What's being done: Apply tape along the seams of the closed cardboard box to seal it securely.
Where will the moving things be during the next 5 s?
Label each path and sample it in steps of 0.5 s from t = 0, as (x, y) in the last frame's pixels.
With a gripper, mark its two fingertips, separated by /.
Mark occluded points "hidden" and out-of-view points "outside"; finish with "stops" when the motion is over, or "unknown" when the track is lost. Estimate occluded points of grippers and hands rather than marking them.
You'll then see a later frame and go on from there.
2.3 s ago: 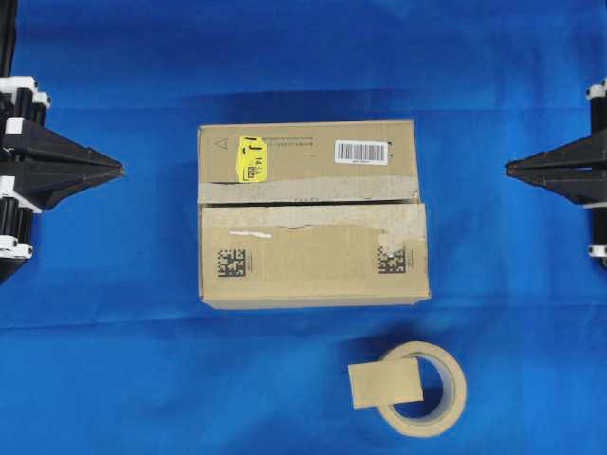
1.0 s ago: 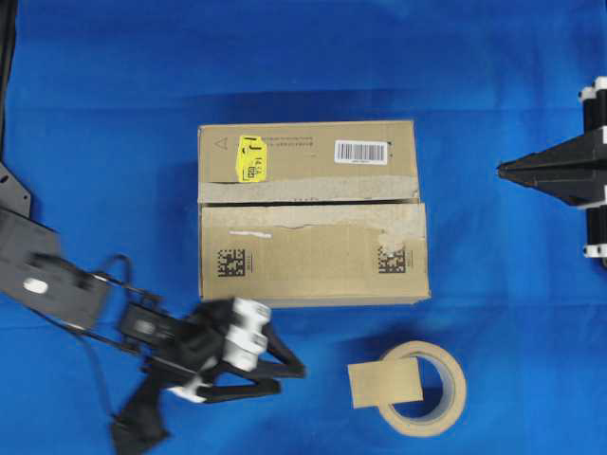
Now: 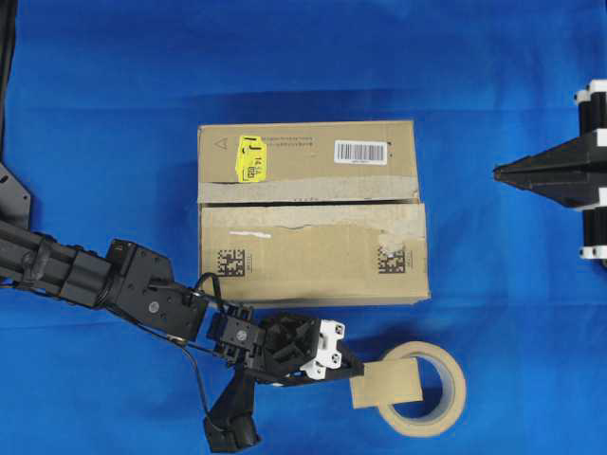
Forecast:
beige tape strip: (385, 382) (386, 370) (388, 358) (384, 335) (360, 275) (336, 215) (318, 202) (312, 202) stops
robot's left gripper: (365, 376)/(346, 378) (360, 379)/(357, 379) (376, 369)/(373, 370) (376, 325)/(373, 326) (349, 217)/(347, 220) (324, 193)/(322, 196) (293, 193)/(291, 196) (282, 188)/(280, 191) stops
robot's right gripper: (506, 186)/(504, 164) (504, 187)/(502, 166) (504, 188)/(502, 166) (504, 188)/(502, 166) (500, 189)/(498, 168) (496, 191)/(494, 170) (487, 195)/(485, 175) (468, 196)/(466, 176) (386, 212)/(385, 165) (321, 223)/(323, 167) (305, 227)/(308, 176)

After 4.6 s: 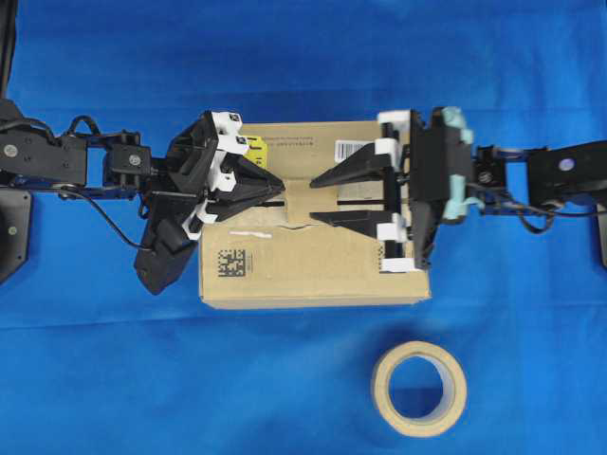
robot's left gripper: (282, 188)/(280, 191) (282, 187)/(280, 190) (281, 182)/(279, 186) (273, 183)/(270, 186) (280, 166)/(263, 189) (271, 170)/(251, 191) (275, 158)/(257, 181) (284, 154)/(275, 186) (293, 183)/(293, 187) (296, 203)/(296, 207) (271, 200)/(271, 204)
robot's right gripper: (317, 226)/(319, 171) (304, 224)/(308, 174) (304, 221)/(309, 172) (306, 222)/(312, 174) (308, 221)/(313, 174) (312, 222)/(318, 174) (319, 221)/(324, 174) (345, 197)/(349, 152) (316, 177)/(318, 160) (302, 192)/(304, 177) (323, 202)/(325, 186)

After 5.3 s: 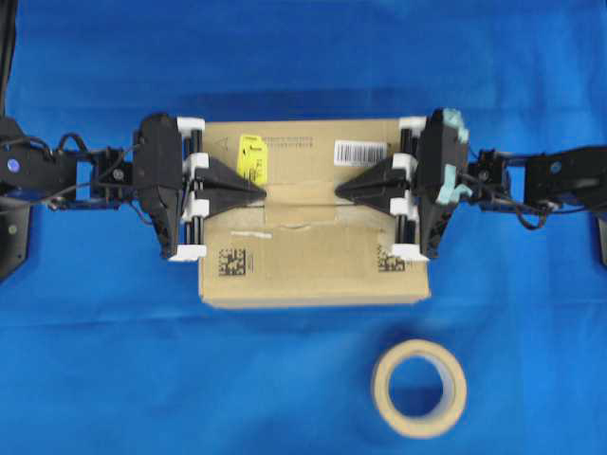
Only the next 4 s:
robot's left gripper: (253, 198)/(253, 202) (303, 214)/(303, 218) (293, 228)/(293, 231) (273, 227)/(273, 231) (269, 226)/(269, 230) (243, 210)/(243, 214) (155, 204)/(155, 208) (117, 209)/(117, 213) (116, 211)/(116, 215)
robot's right gripper: (345, 199)/(348, 184) (323, 189)/(325, 173) (304, 209)/(307, 193) (331, 223)/(333, 208) (347, 228)/(349, 212) (388, 220)/(388, 202) (487, 223)/(484, 205) (502, 227)/(500, 210) (502, 227)/(500, 210)

